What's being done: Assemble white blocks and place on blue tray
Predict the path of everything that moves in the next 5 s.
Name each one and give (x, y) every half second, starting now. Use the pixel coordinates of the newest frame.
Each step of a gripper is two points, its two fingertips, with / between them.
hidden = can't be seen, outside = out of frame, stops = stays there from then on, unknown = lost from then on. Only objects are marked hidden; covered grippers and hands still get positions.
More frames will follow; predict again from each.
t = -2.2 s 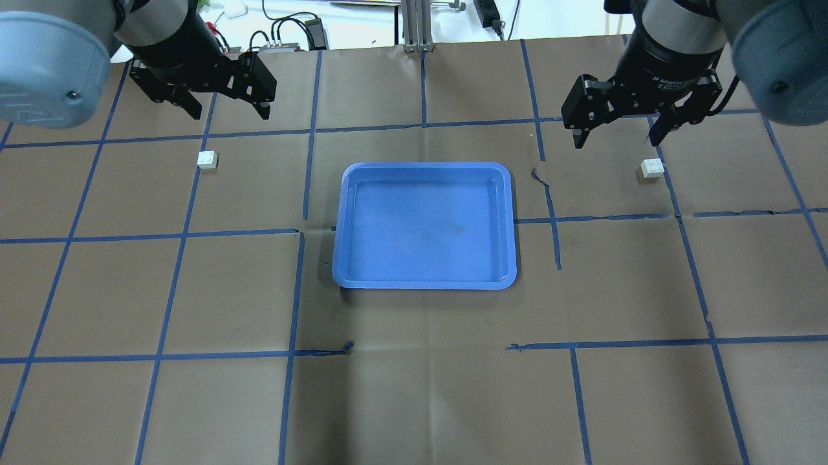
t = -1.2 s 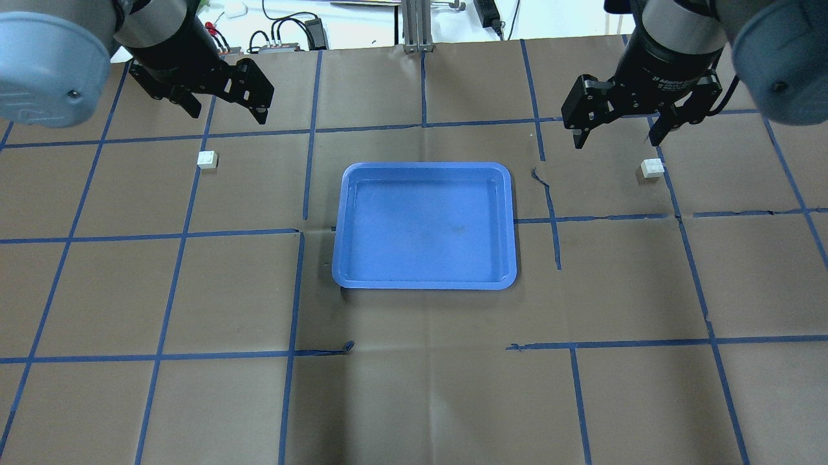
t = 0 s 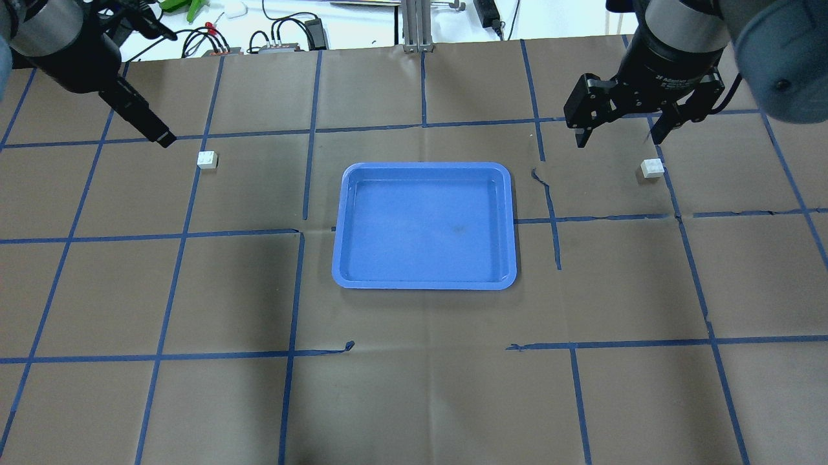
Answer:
small white block: (207, 160) (207, 160) (207, 160) (207, 160) (207, 160) (211, 159) (249, 150) (327, 160) (390, 193) (415, 223) (420, 234)
robot's left gripper: (137, 105)/(171, 140) (133, 122)/(145, 161) (153, 130)/(155, 168) (187, 132)/(188, 168) (199, 145)/(197, 178) (204, 157)/(202, 175) (232, 144)/(231, 158) (323, 147)/(320, 162) (388, 192)/(386, 208) (414, 223)/(414, 239) (413, 227)/(413, 244)
robot's right gripper: (581, 142)/(650, 139) (614, 138)/(676, 122) (685, 137)/(732, 103) (746, 136)/(766, 89) (794, 141)/(780, 89) (766, 142)/(748, 93) (748, 146)/(731, 103) (710, 160)/(698, 120) (691, 175)/(680, 137) (678, 179)/(668, 142) (666, 187)/(656, 150)

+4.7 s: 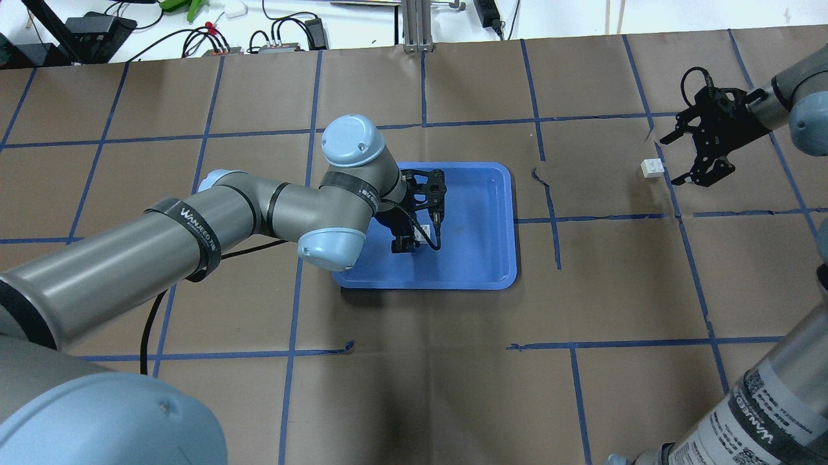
small white block: (652, 168) (652, 168) (652, 168) (652, 168) (650, 166) (643, 153) (636, 141) (585, 144) (521, 155) (466, 189) (456, 213)
robot's left gripper: (414, 229)/(414, 244) (410, 212)/(410, 246) (384, 184)/(387, 228) (329, 156)/(354, 198) (267, 150)/(320, 174) (258, 151)/(319, 158) (260, 147)/(321, 153) stops
robot's right gripper: (671, 183)/(661, 146) (664, 188)/(654, 152) (662, 188)/(652, 154) (658, 182)/(652, 161) (658, 177)/(654, 162) (660, 169)/(656, 155) (639, 148)/(634, 132) (579, 152)/(574, 137) (508, 163)/(504, 148) (472, 200)/(470, 184) (459, 223)/(458, 207)

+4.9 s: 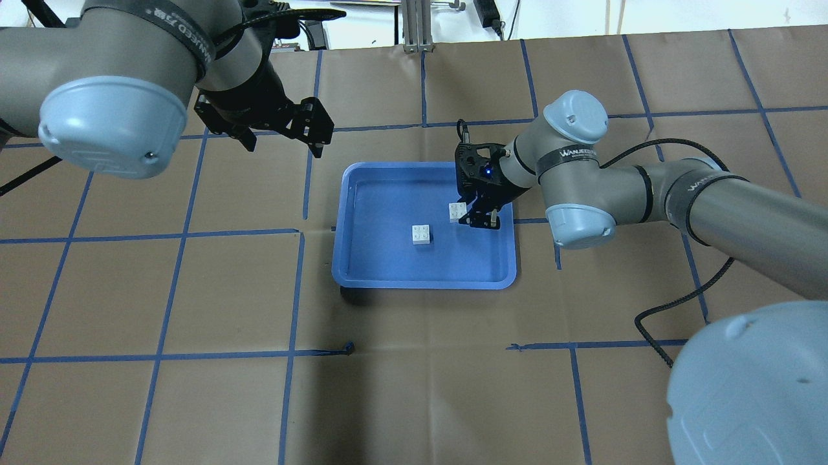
small white block: (458, 212) (450, 217) (444, 224) (442, 228) stops
robot's right gripper: (464, 220)/(463, 204) (449, 228)/(448, 212) (449, 236)/(449, 220) (447, 238)/(447, 222) stops

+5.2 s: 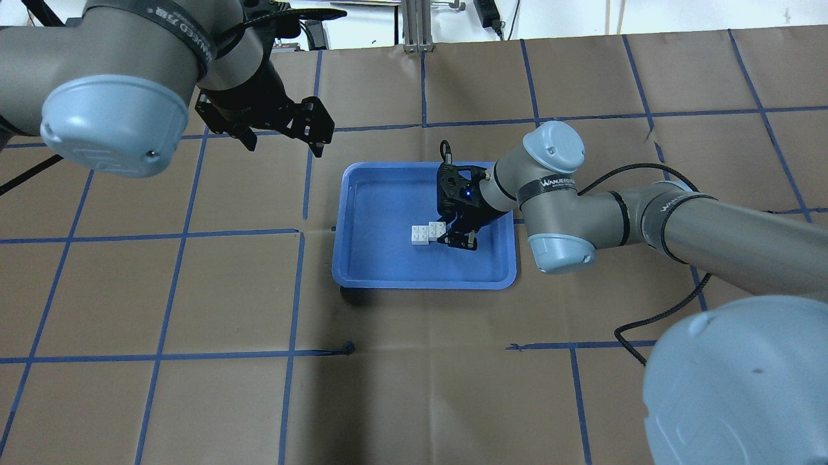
robot's right gripper: (442, 240)/(441, 225) (441, 240)/(441, 224) (441, 240)/(442, 225) (441, 241)/(442, 225) (441, 241)/(442, 226) (441, 244)/(441, 223) (444, 247)/(445, 207) (443, 232)/(449, 192) (452, 216)/(460, 177) (476, 183)/(493, 146) (503, 162)/(527, 129)

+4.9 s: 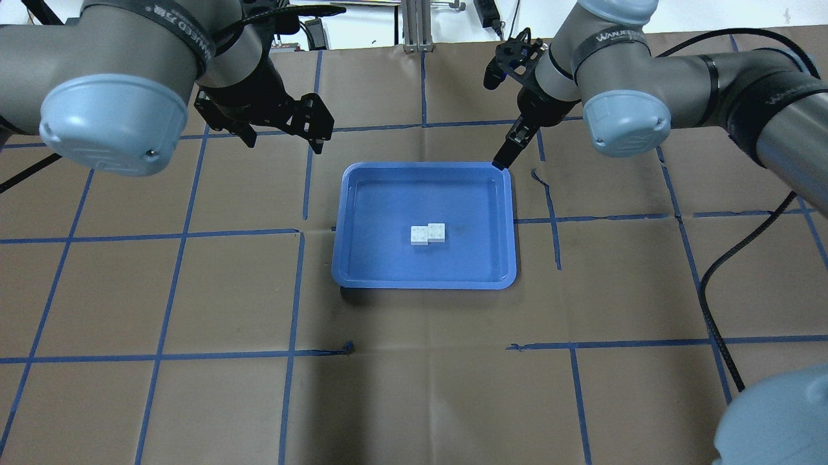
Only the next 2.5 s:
robot's right gripper: (498, 165)/(521, 132) (540, 140)/(574, 114) (584, 114)/(637, 100) (571, 108)/(632, 105) (560, 109)/(624, 108) (573, 123)/(639, 122)

